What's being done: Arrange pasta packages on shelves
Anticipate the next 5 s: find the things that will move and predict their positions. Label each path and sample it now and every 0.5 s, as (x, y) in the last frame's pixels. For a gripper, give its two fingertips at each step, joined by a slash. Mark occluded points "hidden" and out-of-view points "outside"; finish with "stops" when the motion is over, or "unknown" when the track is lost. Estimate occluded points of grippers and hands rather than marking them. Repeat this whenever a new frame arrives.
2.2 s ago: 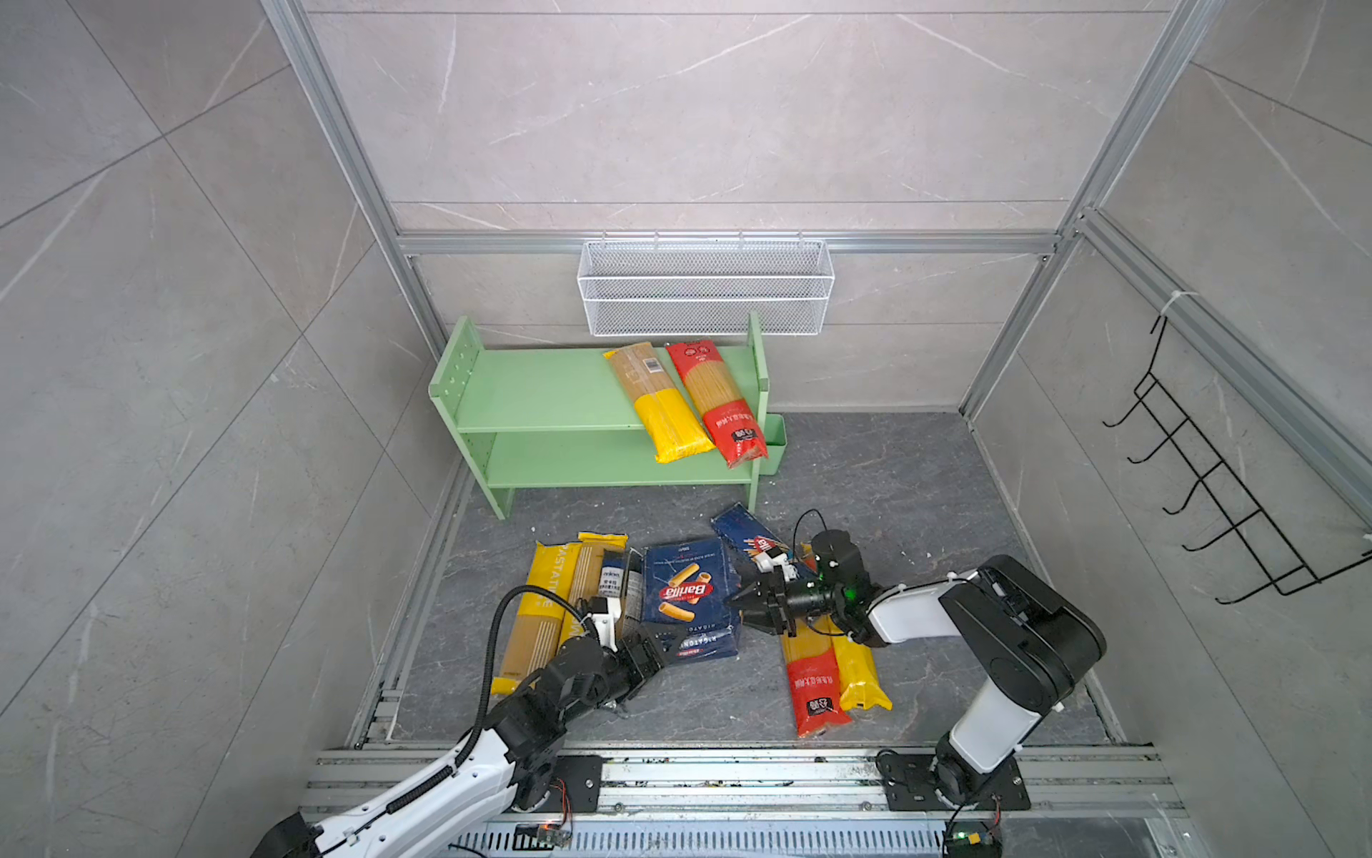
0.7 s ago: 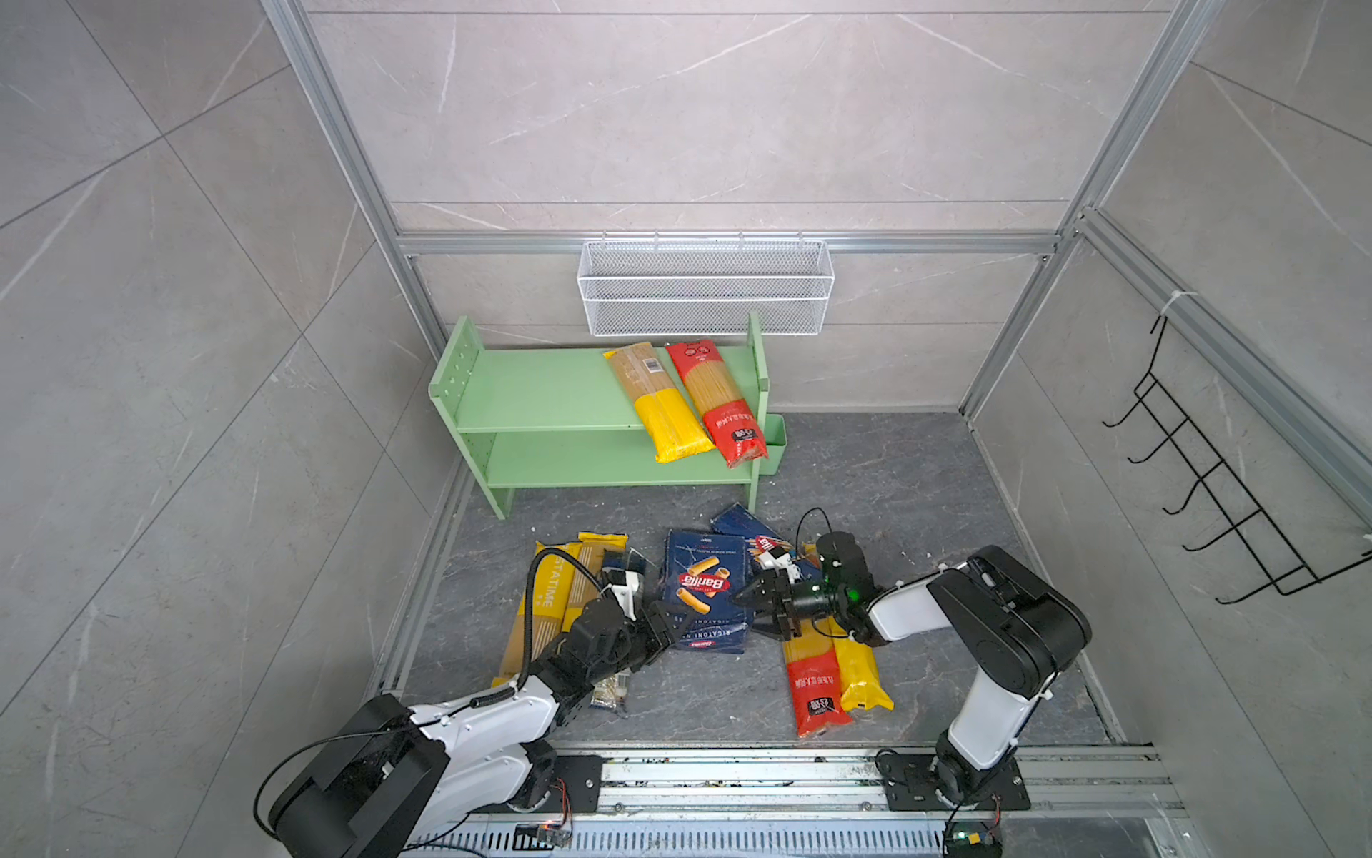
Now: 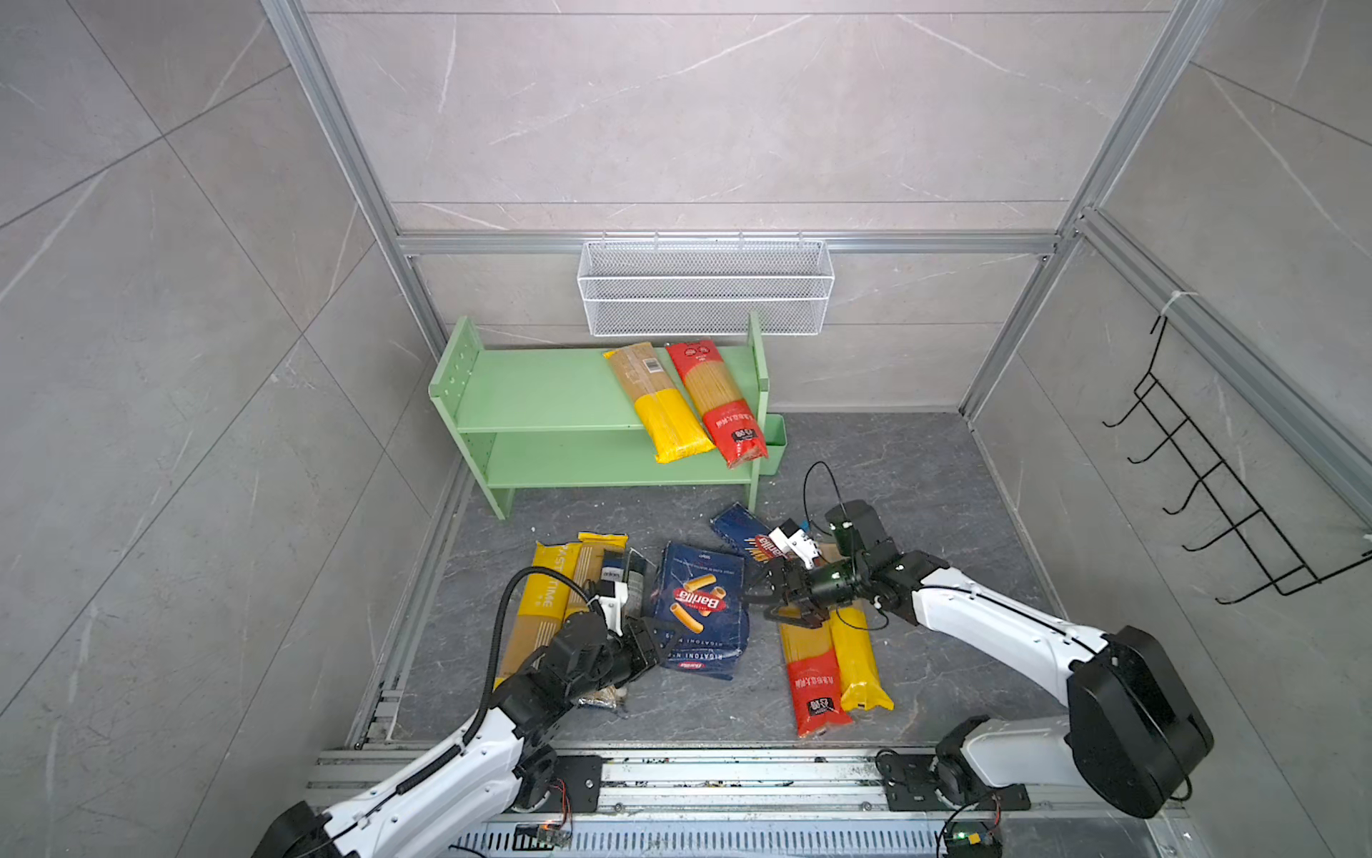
blue Barilla pasta box: (701, 607) (680, 588) (658, 571) (638, 522) (622, 438) (551, 385) (538, 375) (521, 377) (512, 382) stops
robot's left gripper: (669, 640)/(683, 630) (644, 622)/(659, 616) (619, 608)/(640, 603) (593, 556)/(618, 555) (572, 462)/(597, 453) (514, 405)/(529, 388) (500, 392)/(513, 376) (480, 395)/(504, 375) (455, 418)/(499, 383) (446, 424)/(494, 388) (530, 508)/(580, 481)
robot's right gripper: (739, 598)/(764, 615) (753, 614)/(789, 623) (762, 607)/(802, 610) (770, 608)/(814, 607) (768, 601)/(810, 596) (771, 600)/(815, 595) (770, 594)/(814, 589) (769, 591)/(814, 586) (770, 591)/(815, 587) (788, 589)/(838, 580) (788, 594)/(839, 579)

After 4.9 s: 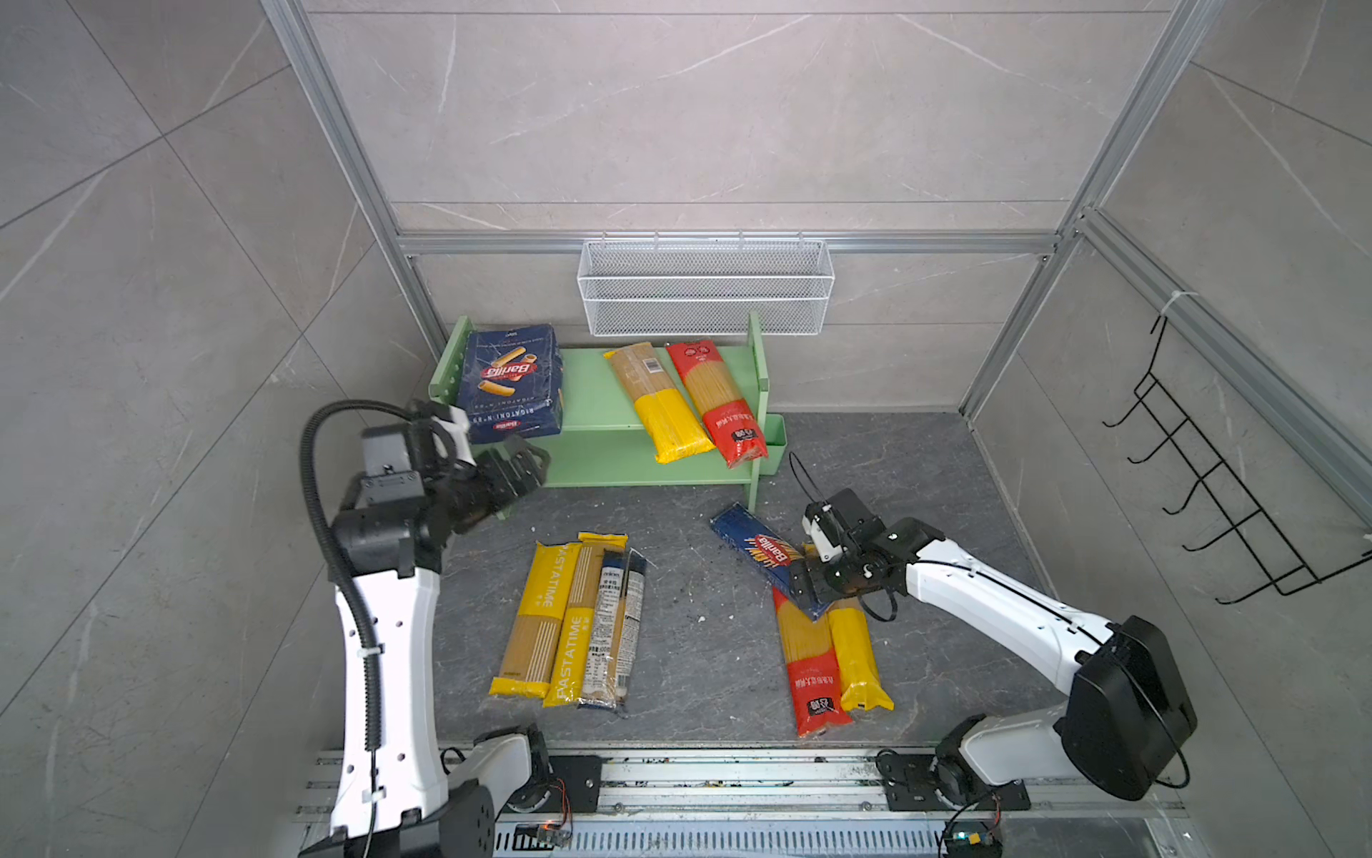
narrow blue spaghetti pack: (774, 560) (774, 560) (774, 560) (770, 561) (769, 572) (779, 589) (803, 588) (829, 565) (818, 520) (762, 468) (676, 412)
robot's left gripper: (502, 490)/(552, 459) (587, 598)/(642, 589) (619, 606)/(675, 607) (628, 600)/(685, 604) (617, 600)/(675, 602) (600, 600)/(661, 599) (600, 601)/(661, 600) (585, 595)/(648, 594) (580, 595)/(642, 590) (579, 587)/(640, 580) (583, 578)/(642, 570)
robot's right gripper: (791, 592)/(842, 579) (783, 600)/(833, 579) (788, 599)/(837, 575) (783, 603)/(817, 584) (789, 616)/(810, 606) (799, 640)/(819, 633) (829, 642)/(849, 635) (860, 620)/(881, 613) (851, 579)/(872, 570) (802, 534)/(823, 524) (707, 465)/(728, 455)

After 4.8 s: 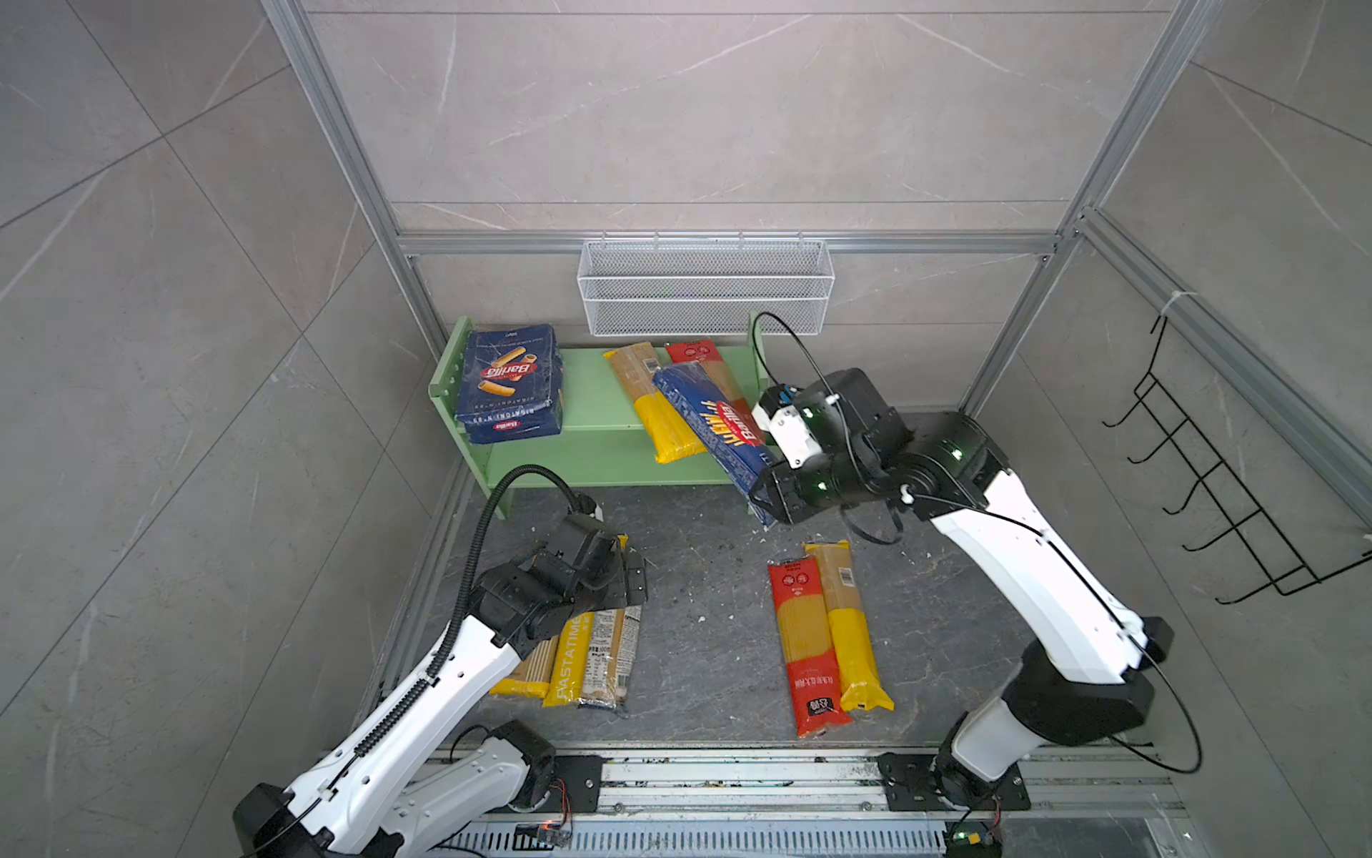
narrow blue spaghetti pack: (720, 438) (643, 390) (622, 368) (615, 373) (613, 398) stops
robot's left gripper: (583, 580)/(642, 573) (580, 581)/(639, 572) (583, 580)/(641, 568) (591, 560)/(649, 549) (578, 557)/(635, 542) (573, 558)/(631, 543) (560, 569)/(619, 553) (557, 571)/(616, 555) (550, 575)/(611, 559) (506, 594)/(574, 579) (553, 646)/(610, 625)
robot's right gripper: (753, 494)/(774, 485) (660, 443)/(681, 435) (648, 422)/(669, 414) (633, 408)/(657, 401) (616, 393)/(659, 382) (622, 410)/(657, 400) (603, 425)/(638, 415) (594, 429)/(632, 420) (627, 410)/(675, 391) (757, 535)/(807, 516) (791, 590)/(843, 579)

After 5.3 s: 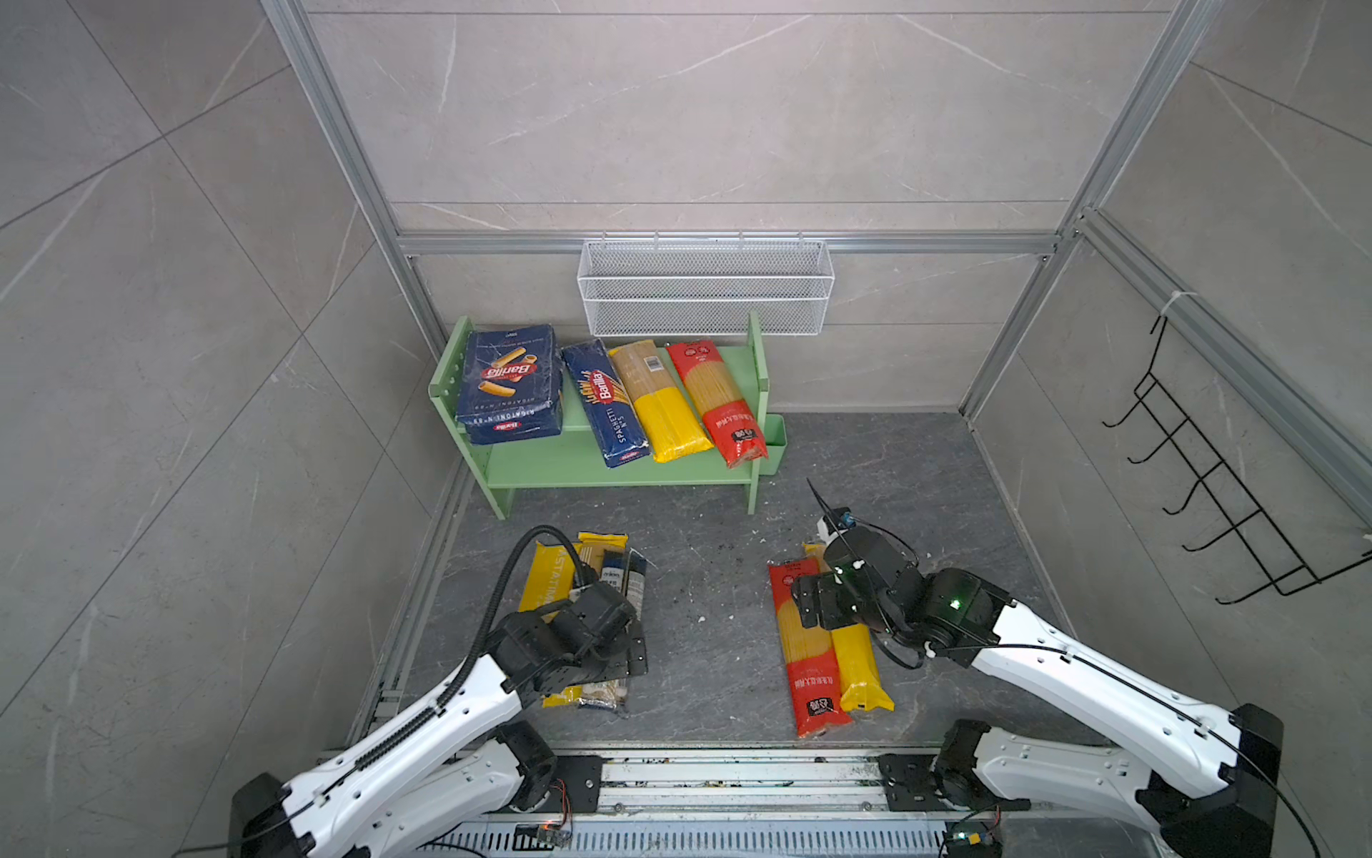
robot's left gripper: (580, 660)/(640, 650) (585, 661)/(644, 653) (586, 657)/(645, 649) (584, 665)/(643, 660) (587, 671)/(645, 668) (588, 670)/(646, 666) (589, 675)/(647, 671) (610, 665)/(648, 660) (628, 648)/(655, 645) stops

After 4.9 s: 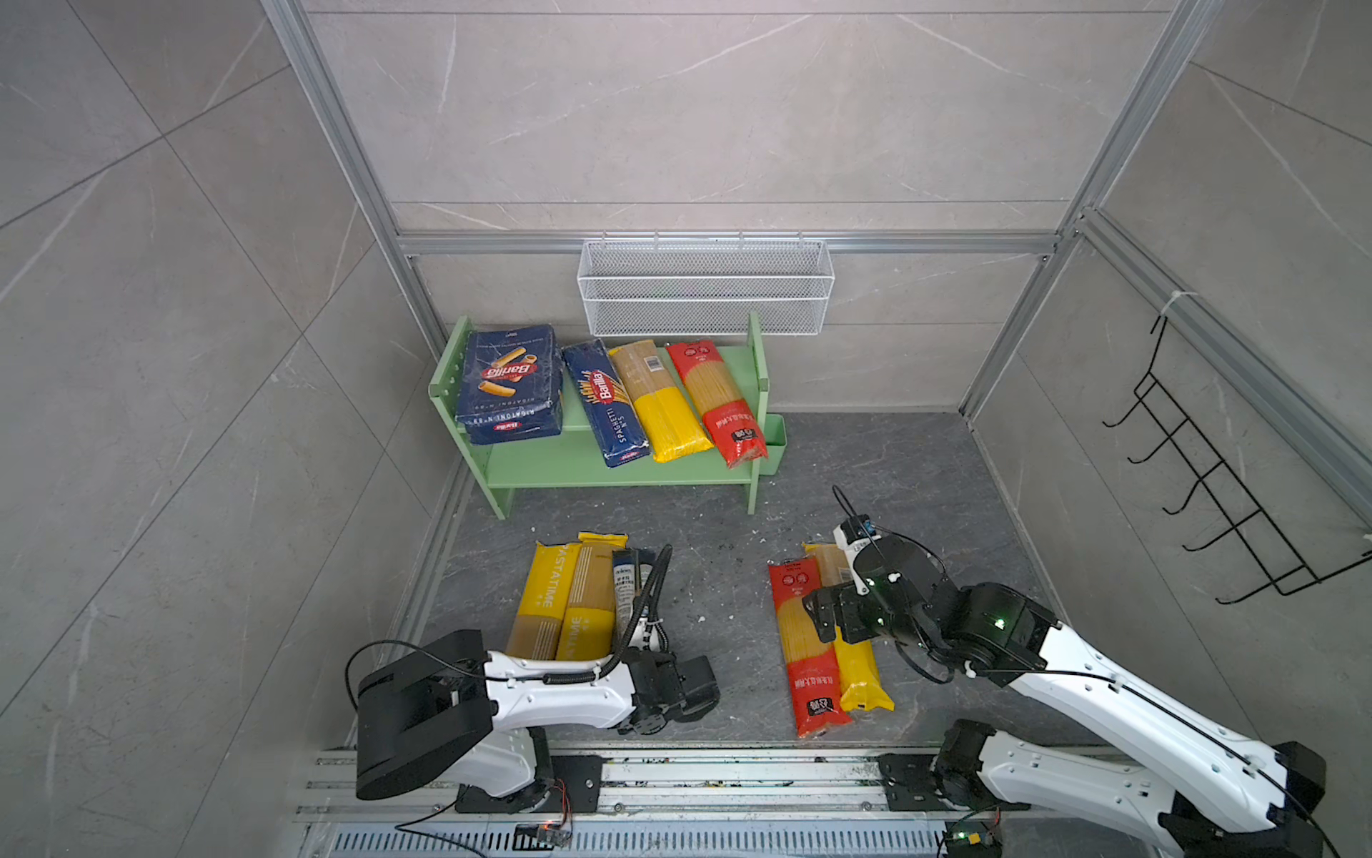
clear and navy spaghetti bag: (635, 624) (635, 620) (650, 603) (666, 559) (683, 515) (694, 472) (702, 443) (707, 430) (710, 428) (711, 436) (713, 442)
robot's left gripper: (623, 653)/(648, 652) (619, 649)/(643, 652) (633, 630)/(656, 635) (644, 592)/(667, 596) (666, 552)/(688, 557) (680, 505)/(701, 509) (696, 485)/(716, 489) (700, 468)/(720, 471) (695, 466)/(729, 469) (696, 457)/(728, 458) (670, 537)/(705, 540)
robot's right gripper: (805, 603)/(861, 586) (806, 601)/(863, 585) (808, 595)/(865, 577) (822, 591)/(880, 573) (834, 583)/(894, 566) (853, 573)/(917, 558) (885, 572)/(954, 563) (880, 570)/(949, 561) (883, 571)/(951, 562) (889, 573)/(957, 564) (863, 586)/(927, 574)

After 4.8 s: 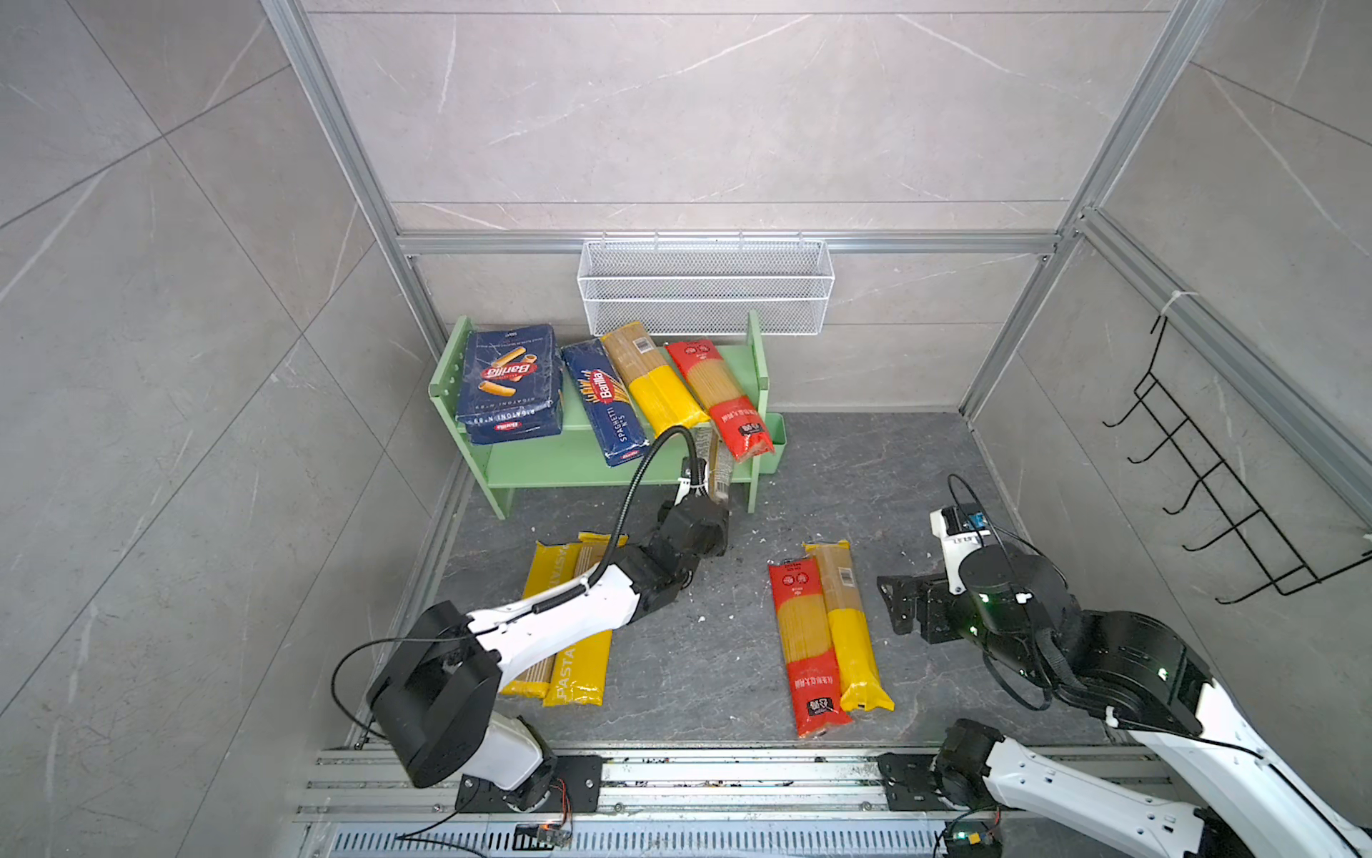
yellow spaghetti bag: (587, 620) (587, 620) (589, 620) (596, 610) (606, 595) (610, 593) (615, 591) (625, 588) (630, 583) (623, 603) (615, 622)
robot's left gripper: (691, 504)/(724, 508) (601, 601)/(644, 594) (549, 681)/(604, 655) (559, 680)/(613, 656) (599, 657)/(653, 640) (583, 651)/(637, 634) (593, 644)/(646, 631) (612, 631)/(660, 622) (629, 630)/(643, 625) (626, 653)/(638, 649) (610, 670)/(623, 668)
robot's right gripper: (878, 581)/(944, 571) (821, 596)/(879, 581) (782, 601)/(832, 579) (783, 590)/(831, 571) (792, 589)/(840, 570) (801, 591)/(851, 574) (805, 581)/(857, 565) stops

